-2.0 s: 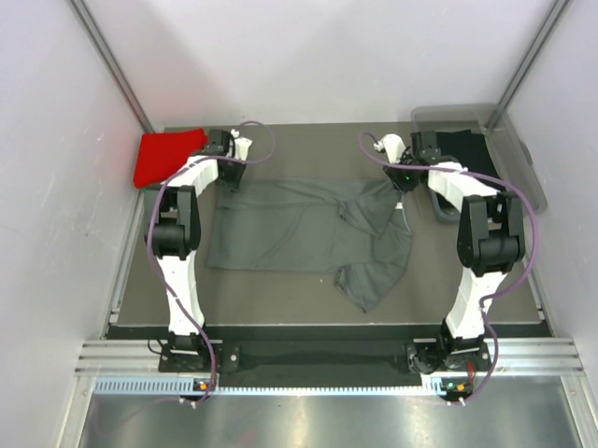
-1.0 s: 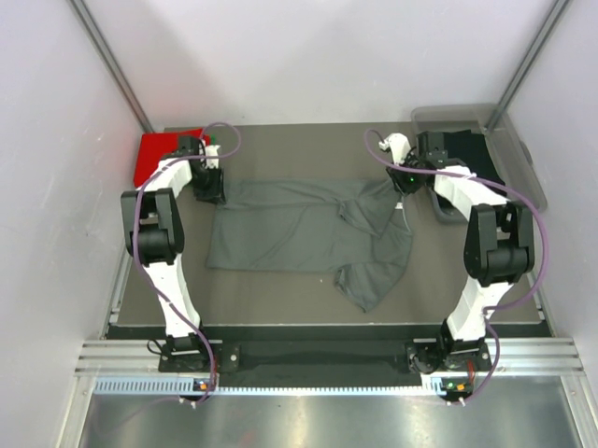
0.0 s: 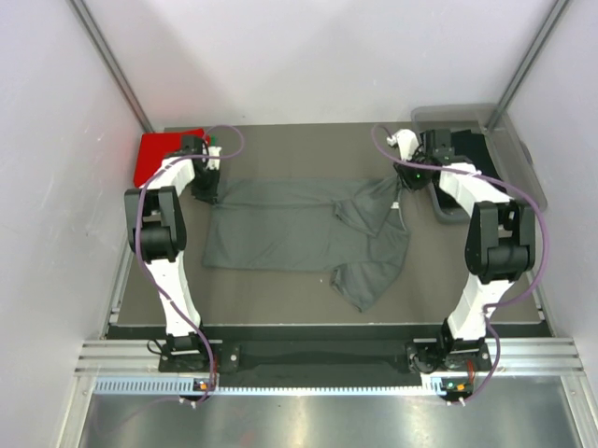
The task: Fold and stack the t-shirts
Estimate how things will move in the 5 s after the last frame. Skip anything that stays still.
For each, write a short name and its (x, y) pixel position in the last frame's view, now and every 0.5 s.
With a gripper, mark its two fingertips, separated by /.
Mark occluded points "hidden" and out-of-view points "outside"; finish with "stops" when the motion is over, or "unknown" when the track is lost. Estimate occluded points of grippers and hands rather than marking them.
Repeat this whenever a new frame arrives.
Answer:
robot's left gripper: (215, 204)/(215, 204) (207, 201)/(208, 201) (264, 172)/(269, 175) (326, 198)/(327, 199) (347, 222)/(348, 223) (344, 227)/(345, 228) (345, 228)/(346, 228) (339, 215)/(343, 220) (266, 198)/(273, 206) (230, 222)/(238, 228) (210, 226)/(221, 235)
robot's right gripper: (404, 185)/(410, 180) (401, 181)/(407, 176) (396, 184)/(402, 179) (392, 182)/(397, 179) (393, 183)/(393, 183) (393, 175)/(393, 175) (393, 171)/(395, 169) (400, 174)/(407, 170) (385, 208)/(390, 201) (373, 233)/(378, 224) (375, 246)/(379, 233)

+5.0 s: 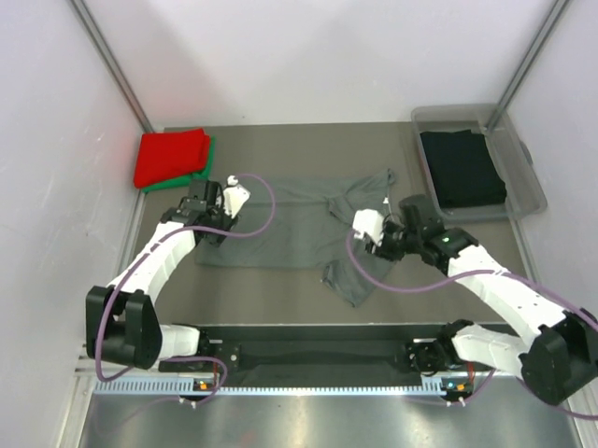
grey t-shirt: (305, 228) (305, 228) (305, 228) (305, 228) (305, 226) (304, 224) (304, 215) (303, 208) (305, 205) stops
robot's left gripper: (209, 229)/(220, 238) (207, 238)/(218, 246) (205, 240)/(216, 247) (192, 248)/(205, 253) (196, 264)/(207, 267) (204, 263)/(204, 263) (204, 237)/(204, 237) (211, 213)/(211, 213) (216, 207)/(216, 207) (215, 210)/(215, 210) (211, 209)/(211, 209)
robot's right gripper: (373, 251)/(376, 239) (356, 311)/(353, 300) (357, 310)/(353, 299) (355, 297)/(355, 297) (359, 289)/(359, 289) (361, 286)/(361, 286) (377, 220)/(377, 220) (385, 190)/(385, 190) (375, 172)/(375, 172) (372, 164)/(372, 164) (371, 164)/(371, 164)

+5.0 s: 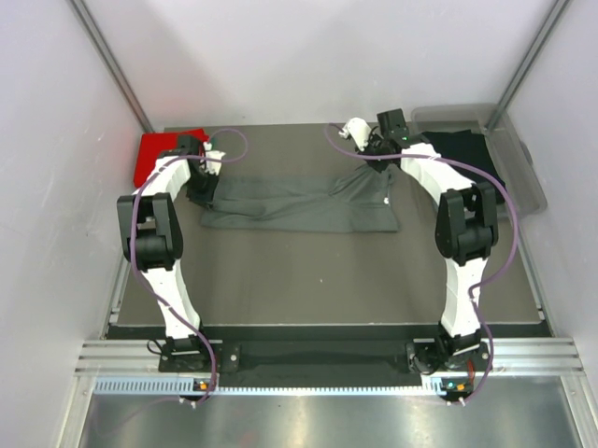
grey t-shirt: (305, 202) (303, 201) (302, 202) (302, 203) (302, 203) (306, 216) (299, 239) (299, 242) (299, 244) (307, 237) (321, 227)
robot's left gripper: (211, 209)/(211, 209) (206, 206)/(206, 206) (200, 183)/(215, 190) (212, 211)/(221, 224) (215, 226)/(216, 227) (235, 257)/(235, 257) (241, 302)/(241, 302) (247, 308)/(247, 308) (250, 317)/(250, 317) (293, 296)/(293, 296) (336, 294)/(336, 294)
robot's right gripper: (371, 164)/(371, 164) (369, 164)/(369, 163) (374, 160)/(382, 152) (379, 178)/(387, 170) (379, 186)/(387, 178) (385, 193)/(393, 186) (385, 205)/(394, 197) (381, 203)/(392, 197) (380, 198)/(380, 198) (369, 174)/(369, 173) (359, 150)/(360, 149)

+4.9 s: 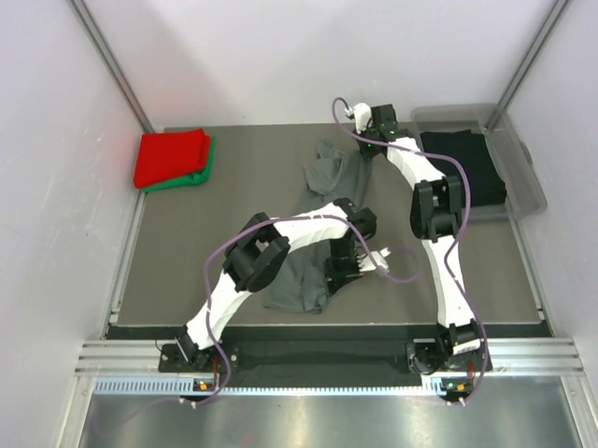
grey t-shirt: (320, 230) (325, 222) (326, 222) (327, 222) (327, 222) (327, 222) (327, 222) (327, 222) (330, 206) (330, 193) (330, 188)
robot's left gripper: (331, 296)/(331, 296) (350, 286)/(352, 295) (349, 259)/(354, 276) (281, 255)/(297, 257) (283, 281)/(298, 277) (284, 285)/(296, 281) (287, 294)/(292, 292) (292, 294)/(292, 294) (292, 247)/(292, 247) (300, 208)/(300, 208) (298, 187)/(298, 187)
robot's right gripper: (360, 153)/(361, 152) (347, 132)/(349, 130) (363, 139)/(380, 131) (362, 227)/(375, 228) (360, 300)/(375, 309) (354, 293)/(366, 301) (348, 296)/(357, 301) (348, 300)/(348, 300) (363, 270)/(363, 270) (352, 213)/(352, 213) (355, 194)/(355, 194)

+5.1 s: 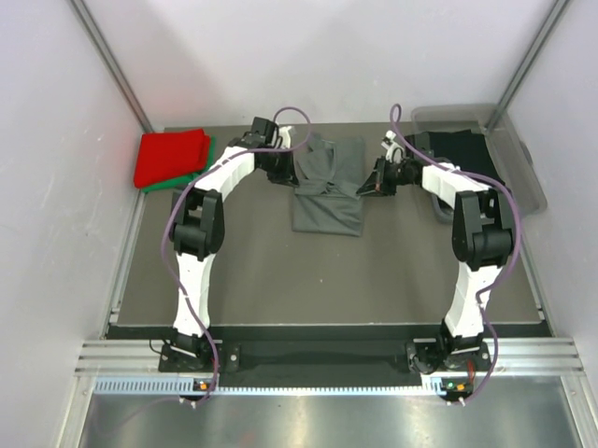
grey t-shirt: (330, 187) (330, 185) (330, 185) (330, 185) (330, 185) (331, 185) (336, 189) (339, 193) (340, 194) (339, 178) (339, 178)
robot's left gripper: (299, 186)/(299, 186) (302, 181)/(302, 181) (282, 174)/(294, 174) (290, 230)/(302, 223) (295, 232)/(305, 226) (302, 226)/(302, 226) (301, 202)/(301, 202) (303, 198)/(303, 198) (312, 173)/(312, 173) (313, 161)/(320, 160) (292, 172)/(304, 167)
robot's right gripper: (357, 194)/(357, 194) (356, 187)/(359, 188) (364, 200)/(370, 202) (360, 231)/(366, 235) (355, 230)/(361, 235) (350, 227)/(351, 228) (360, 211)/(360, 211) (368, 210)/(368, 210) (367, 189)/(367, 189) (361, 141)/(366, 147) (354, 161)/(360, 165)

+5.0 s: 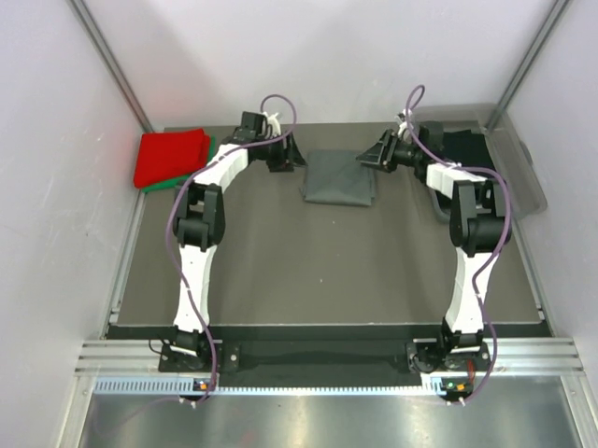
grey t-shirt: (339, 178) (340, 178) (342, 179) (337, 183) (280, 181) (230, 167) (215, 156) (203, 145) (193, 136) (181, 139) (172, 155)
robot's left gripper: (294, 170)/(307, 166) (298, 182)/(307, 172) (322, 188)/(326, 183) (321, 191)/(321, 191) (264, 178)/(264, 178) (221, 161)/(221, 161) (202, 148)/(202, 148) (190, 131)/(190, 131) (178, 130)/(178, 130) (161, 128)/(161, 128) (148, 128)/(166, 138)
robot's right gripper: (355, 159)/(360, 163) (355, 176)/(362, 180) (356, 176)/(365, 180) (371, 182)/(382, 180) (392, 194)/(407, 183) (396, 216)/(411, 204) (399, 219)/(413, 208) (402, 218)/(418, 208) stops

